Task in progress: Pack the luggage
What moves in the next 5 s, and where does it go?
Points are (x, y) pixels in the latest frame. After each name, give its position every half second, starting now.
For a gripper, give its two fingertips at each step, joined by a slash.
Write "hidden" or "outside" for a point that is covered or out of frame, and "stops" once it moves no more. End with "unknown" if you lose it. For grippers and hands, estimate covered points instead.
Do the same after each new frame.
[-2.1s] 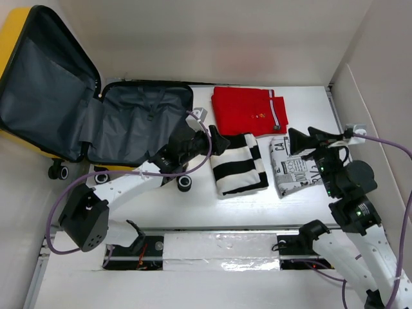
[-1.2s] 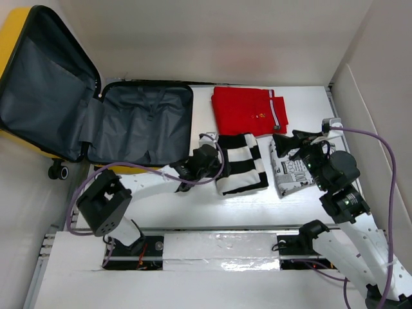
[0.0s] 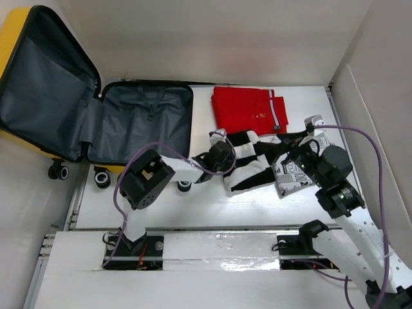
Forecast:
black and white striped garment: (245, 162) (236, 150) (198, 112) (149, 99) (138, 121) (134, 122) stops
folded red garment: (248, 113) (248, 113) (248, 113) (248, 113) (248, 113) (248, 113) (248, 113) (249, 113) (254, 112) (255, 112) (220, 104)
robot's left gripper: (230, 162)/(236, 161) (228, 153)/(232, 154) (199, 88)/(203, 88) (140, 111)/(143, 110) (110, 121)/(124, 112) (170, 97)/(182, 94) (222, 107)/(232, 106) (213, 115)/(230, 110) (225, 112)/(231, 109) (230, 110)/(232, 109) (223, 83)/(226, 83)
robot's right gripper: (260, 142)/(276, 134) (261, 141)/(277, 132) (267, 142)/(284, 132) (266, 144)/(283, 134) (260, 146)/(278, 135) (278, 137)/(278, 137) (275, 139)/(289, 136) (267, 142)/(284, 136) (264, 144)/(280, 137) stops

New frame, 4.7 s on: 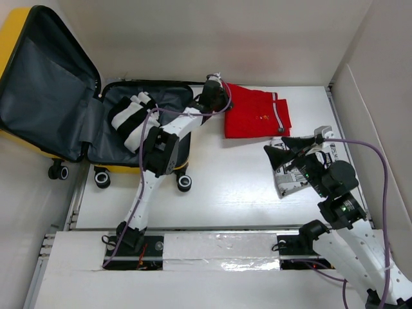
folded red garment: (255, 112) (197, 99) (162, 109) (150, 124) (147, 126) stops
newspaper-print garment: (304, 163) (304, 164) (305, 164) (305, 164) (305, 164) (305, 164) (303, 163) (287, 160) (276, 156) (275, 155) (228, 124)
robot's left gripper: (231, 105)/(233, 104) (194, 73)/(197, 73) (133, 106)/(136, 105) (110, 121)/(121, 113) (175, 89)/(177, 88) (261, 167)/(275, 172) (276, 170)/(290, 171) (250, 164)/(254, 164) (246, 156)/(259, 155) (252, 156)/(254, 156) (214, 108)/(217, 108)
robot's right gripper: (264, 145)/(280, 137) (266, 145)/(282, 137) (266, 147)/(282, 138) (265, 147)/(281, 138) (273, 142)/(273, 142) (285, 139)/(299, 133) (288, 141)/(304, 134) (276, 141)/(292, 134) (267, 142)/(283, 134) (269, 143)/(284, 135) (271, 144)/(288, 136)

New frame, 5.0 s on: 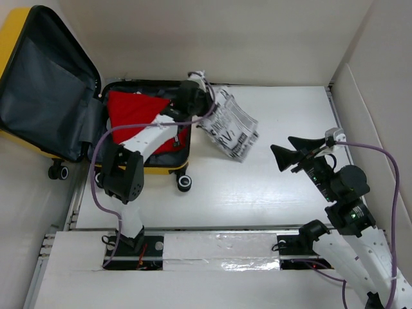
newspaper-print garment: (227, 124) (195, 119) (163, 115) (148, 113) (148, 113) (148, 113) (153, 112) hidden hidden hidden hidden
yellow Pikachu suitcase: (91, 104) (91, 104) (91, 104) (91, 104) (91, 104) (91, 103) (119, 109) (142, 119) (145, 121) (148, 122) (149, 123)
robot's left gripper: (214, 108)/(217, 107) (142, 97)/(145, 96) (114, 116)/(123, 111) (83, 112)/(85, 110) (40, 151)/(50, 136) (31, 147)/(35, 142) (91, 142)/(96, 139) (164, 154)/(180, 168) (142, 94)/(144, 93) (81, 107)/(82, 106) (88, 123)/(89, 122)
robot's right gripper: (271, 144)/(288, 136) (273, 144)/(290, 136) (271, 145)/(285, 138) (264, 148)/(264, 148) (262, 151)/(267, 148) (258, 153)/(264, 149) (251, 152)/(257, 148) (246, 152)/(252, 149) (247, 149)/(247, 149) (232, 138)/(232, 138) (226, 137)/(226, 137)

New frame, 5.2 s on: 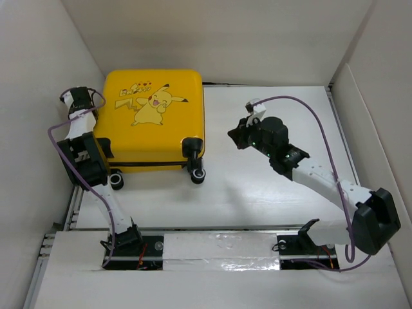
yellow Pikachu suitcase: (151, 123) (201, 130) (214, 135) (214, 136) (214, 136) (213, 135) (208, 131) (209, 124) (201, 124) stops
robot's left gripper: (92, 128)/(94, 127) (141, 137)/(142, 136) (165, 166)/(167, 165) (142, 113)/(154, 102) (142, 71)/(154, 62) (152, 98)/(164, 92) (152, 120)/(161, 112) (145, 157)/(156, 149) (141, 140)/(156, 131) (148, 65)/(150, 64) (136, 85)/(139, 83)
robot's right gripper: (229, 131)/(229, 131) (258, 121)/(261, 121) (256, 95)/(259, 95) (265, 111)/(265, 111) (257, 176)/(257, 176) (258, 172)/(259, 172) (262, 144)/(264, 144) (254, 94)/(258, 93) (229, 83)/(245, 80) (264, 136)/(264, 136) (263, 147)/(264, 147)

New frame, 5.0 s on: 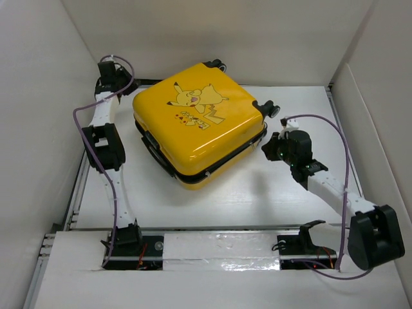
robot's left gripper: (138, 87)/(141, 85) (152, 108)/(154, 106) (141, 132)/(147, 123) (123, 66)/(128, 61) (167, 143)/(169, 143) (177, 157)/(178, 158) (215, 110)/(217, 110) (198, 182)/(200, 182) (189, 188)/(198, 185) (188, 175)/(197, 172) (193, 175)/(200, 173)
robot's right gripper: (262, 147)/(263, 146) (255, 132)/(256, 132) (254, 113)/(259, 113) (270, 104)/(277, 103) (245, 152)/(245, 152) (217, 189)/(217, 188) (209, 171)/(211, 168) (212, 164)/(215, 160) (252, 150)/(252, 150) (257, 158)/(261, 156) (248, 159)/(252, 157)

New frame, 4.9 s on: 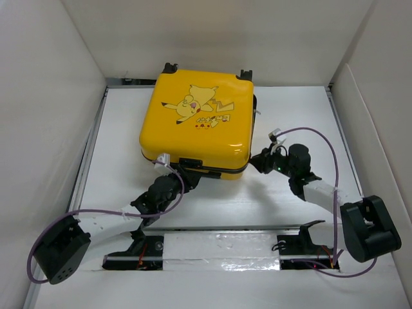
yellow Pikachu suitcase: (199, 123) (199, 123) (199, 123) (202, 120) (203, 117) (203, 117) (203, 117) (203, 118) (214, 122) (252, 136) (261, 142)
robot's left gripper: (193, 175)/(200, 173) (194, 175)/(201, 173) (198, 175)/(204, 173) (209, 172)/(215, 172) (209, 170)/(220, 170) (153, 131)/(164, 124) (125, 137)/(133, 125) (145, 118)/(154, 108) (159, 125)/(169, 118) (197, 136)/(208, 129) (203, 79)/(222, 71)
robot's right gripper: (248, 159)/(251, 157) (248, 157)/(251, 155) (248, 157)/(248, 157) (239, 179)/(239, 179) (221, 173)/(221, 173) (222, 175)/(222, 175) (223, 175)/(223, 175) (206, 174)/(206, 174) (191, 174)/(191, 174) (223, 186)/(223, 186) (239, 201)/(239, 201)

